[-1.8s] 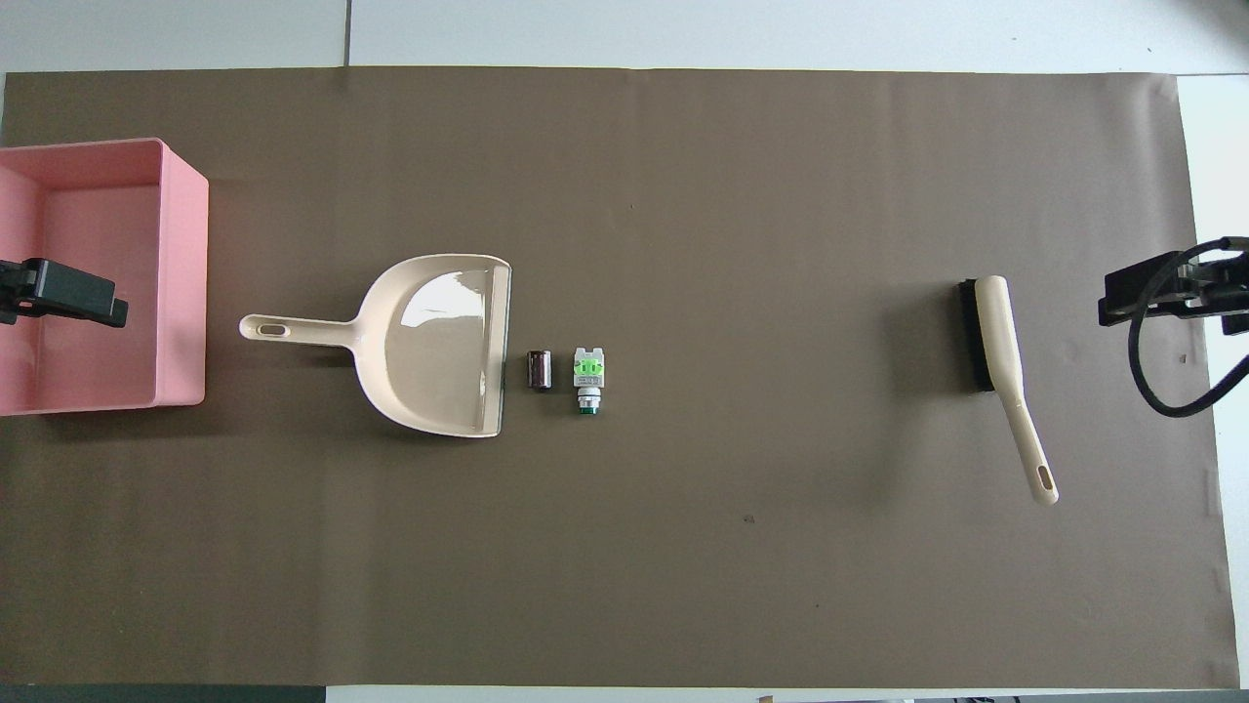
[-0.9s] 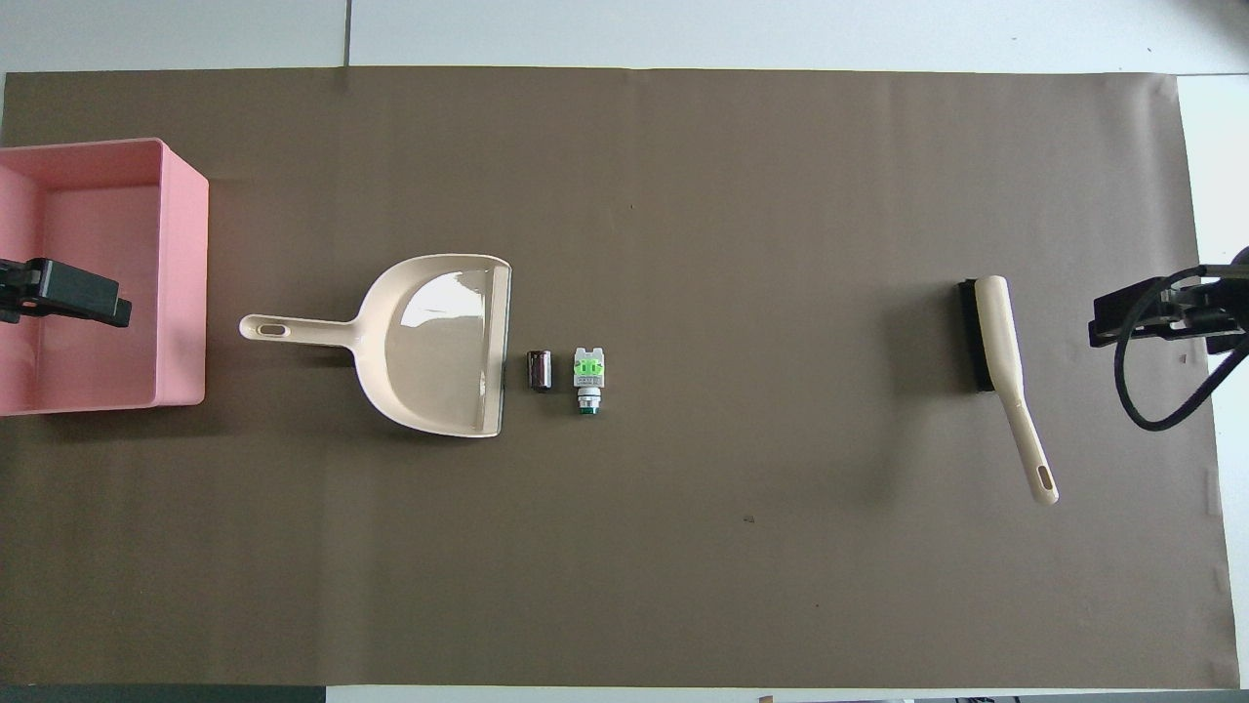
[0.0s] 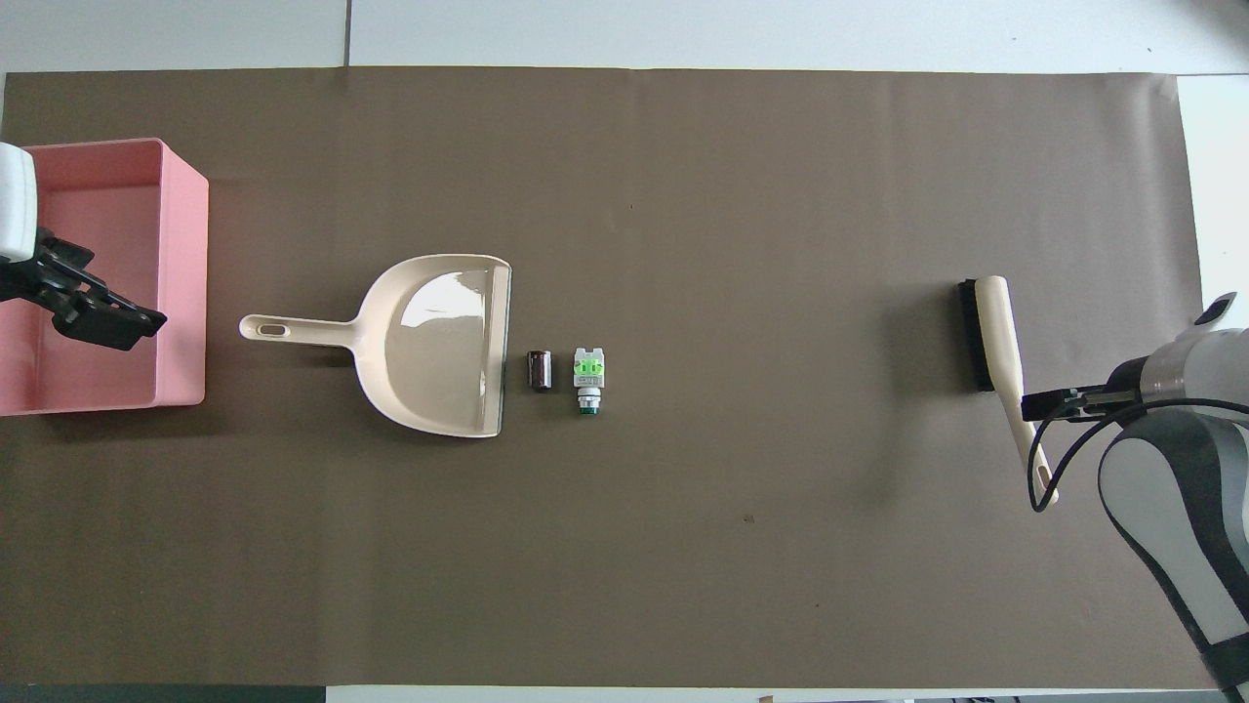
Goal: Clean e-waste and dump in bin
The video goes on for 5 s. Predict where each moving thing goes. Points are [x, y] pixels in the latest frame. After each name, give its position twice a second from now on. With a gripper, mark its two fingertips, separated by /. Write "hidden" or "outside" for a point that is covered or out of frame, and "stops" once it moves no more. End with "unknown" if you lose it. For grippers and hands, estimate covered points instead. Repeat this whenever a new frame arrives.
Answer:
beige hand brush: [1005, 377] [1005, 377] [1005, 377] [1004, 378] [976, 369] [861, 374] [746, 425] [680, 440] [619, 443] [531, 443] [457, 436]
black cylindrical capacitor: [541, 369] [541, 369] [541, 369] [541, 369] [541, 369] [541, 369] [541, 369] [541, 369] [537, 369] [490, 365] hidden
white and green push-button switch: [589, 379] [589, 379] [589, 379] [589, 379] [589, 379] [589, 379] [589, 379] [589, 379] [583, 378] [515, 373] hidden
robot's left gripper: [144, 319]/[75, 259] [203, 326]/[173, 252] [269, 327]/[252, 257] [290, 342]/[279, 275] [315, 358]/[309, 294] [321, 366]/[315, 305] [323, 349]/[321, 325] [295, 342]/[296, 316] [329, 355]/[331, 330] stops
robot's right gripper: [1107, 405]/[1029, 408] [1070, 416]/[1000, 425] [1060, 422]/[998, 430] [1031, 429]/[1012, 431] [1025, 418]/[1005, 420] [870, 429]/[849, 429] [741, 484]/[720, 482] [674, 502]/[654, 500] [627, 496]/[607, 494] [534, 496]/[514, 494] [449, 492]/[428, 488]

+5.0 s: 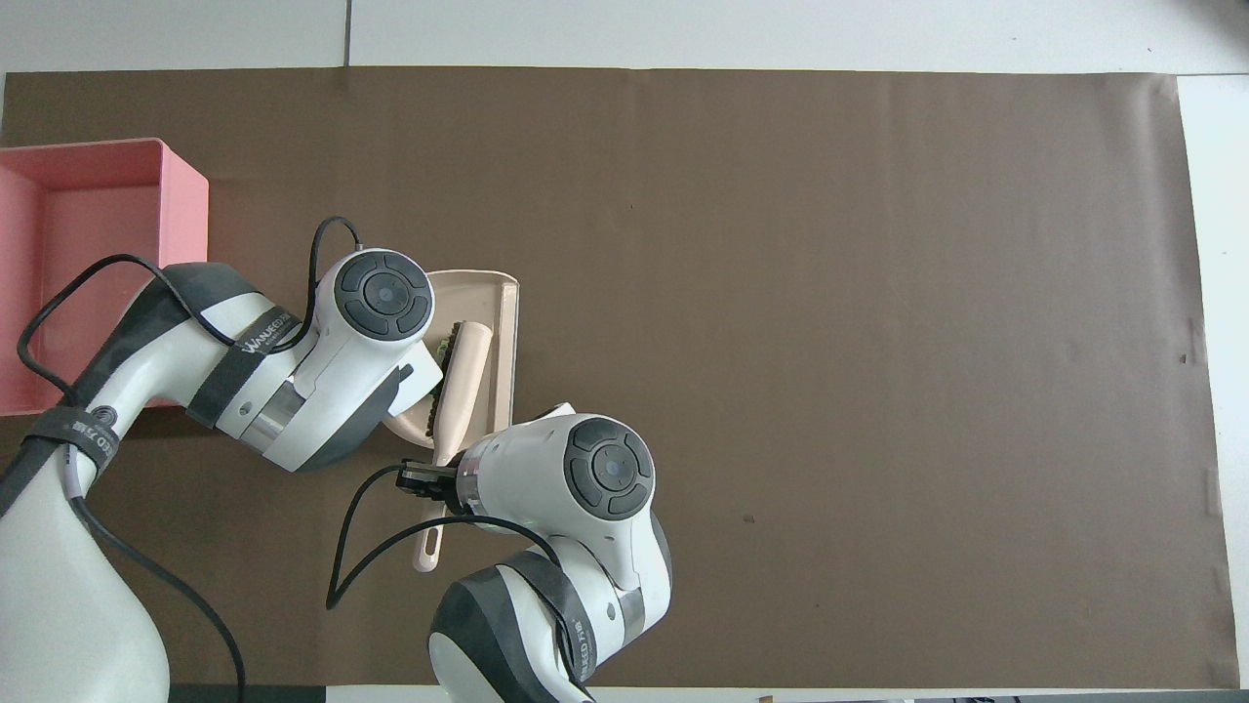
beige dustpan: [414, 361] [413, 361] [409, 355] [409, 340] [327, 302] [181, 284] [41, 278] [6, 294] [6, 294] [7, 285] hidden
beige hand brush: [451, 435] [516, 439] [715, 395] [898, 359] [987, 355] [1009, 361] stops
black cylindrical capacitor: hidden [429, 351] [423, 347] [400, 335] [312, 299] [164, 282] [27, 273] hidden [34, 295] [143, 303] [143, 303]
white and green push-button switch: hidden [451, 363] [446, 358] [445, 344] [366, 307] [218, 291] [69, 287] [11, 298] [33, 305] hidden hidden
robot's left gripper: [329, 358]/[332, 333] [329, 359]/[332, 334] [326, 356]/[328, 331] [328, 355]/[327, 330] [235, 321]/[234, 294] [60, 290]/[59, 261] outside outside outside outside outside
robot's right gripper: [447, 492]/[427, 488] [518, 500]/[495, 497] [716, 452]/[693, 448] [930, 396]/[906, 396] [1023, 399]/[1001, 400] [1043, 409]/[1022, 411] [1046, 416]/[1025, 416] [1045, 416]/[1025, 418] [1042, 416]/[1020, 419] [1067, 409]/[1007, 414] [1152, 332]/[1064, 335]

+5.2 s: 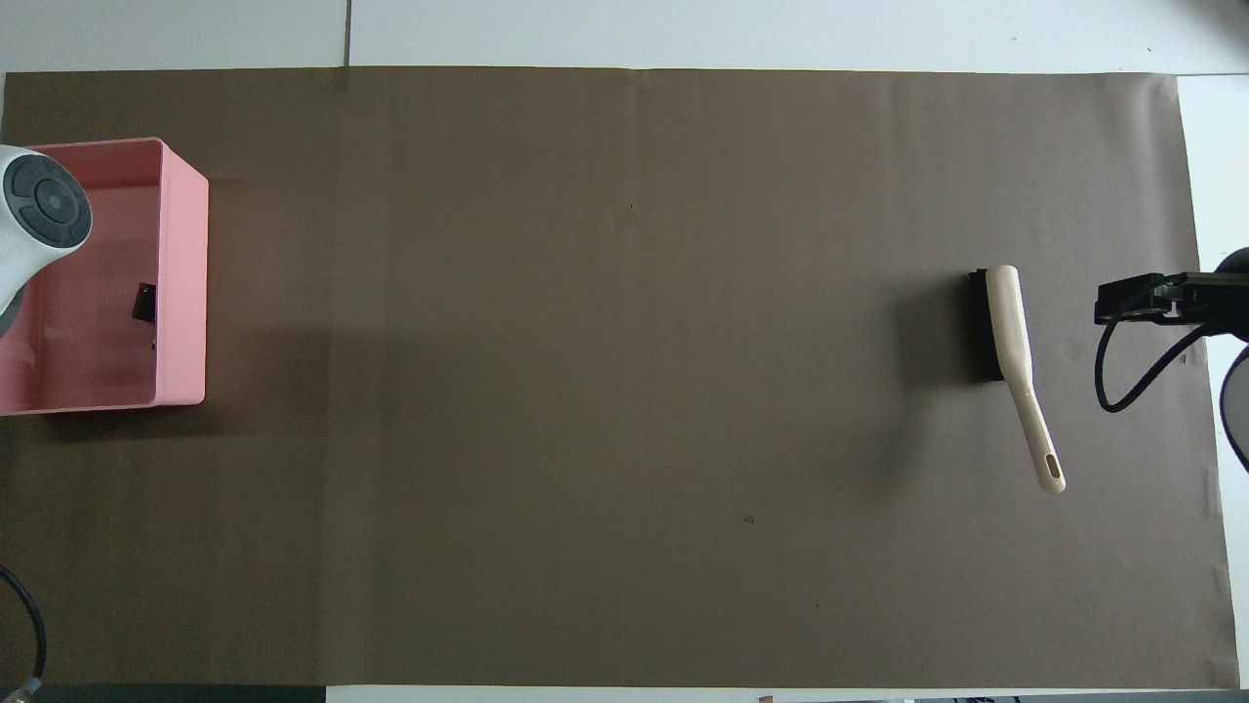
beige dustpan: hidden hidden hidden [178, 299] [353, 357] [430, 380] [459, 389] stops
robot's left gripper: outside outside outside [46, 278]/[54, 249] [248, 338]/[254, 313] [343, 374]/[347, 349] [375, 388]/[378, 363] [334, 399]/[328, 344] [258, 392]/[197, 342] [138, 331]/[47, 302] [120, 309]/[23, 310]
robot's right gripper: [1205, 320]/[1103, 311] outside/[1165, 328] outside/[1150, 315] outside/[1140, 319] outside/[1143, 320] outside/[1143, 324] outside/[1136, 316] stops

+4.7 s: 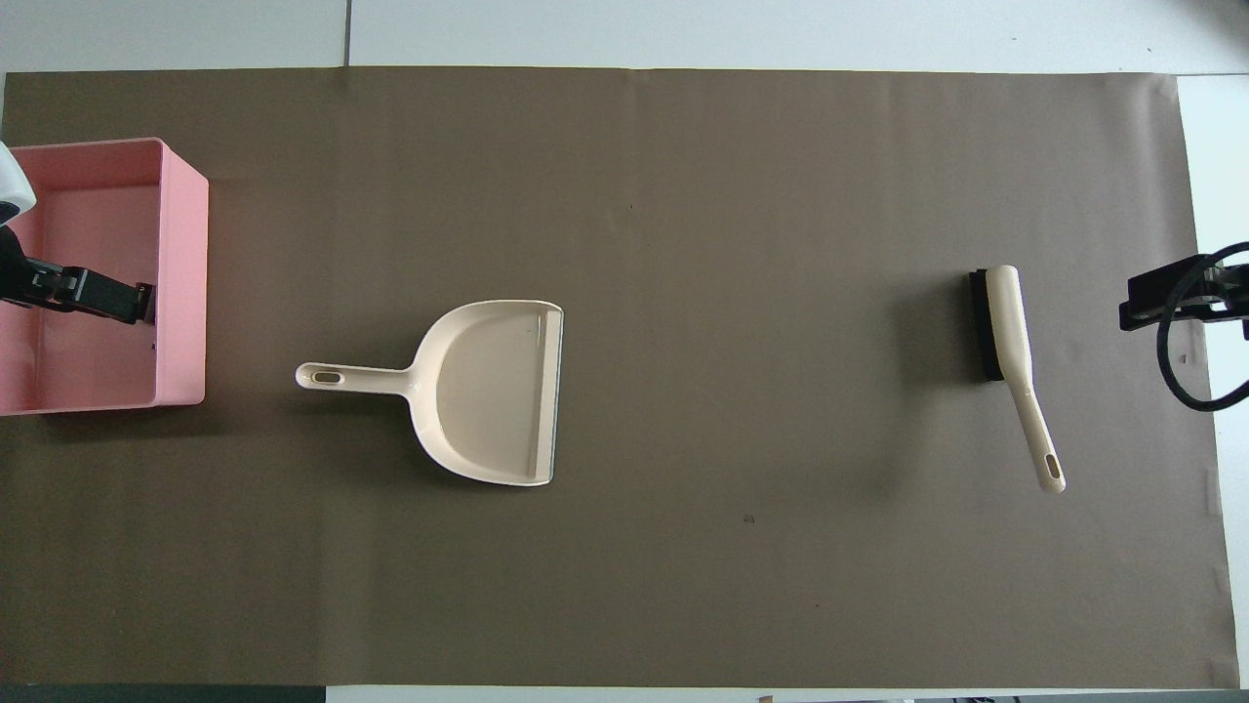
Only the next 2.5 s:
robot's left gripper: [118, 309]/[20, 294] [98, 316]/outside [95, 322]/outside [94, 320]/outside [82, 317]/outside [100, 317]/outside

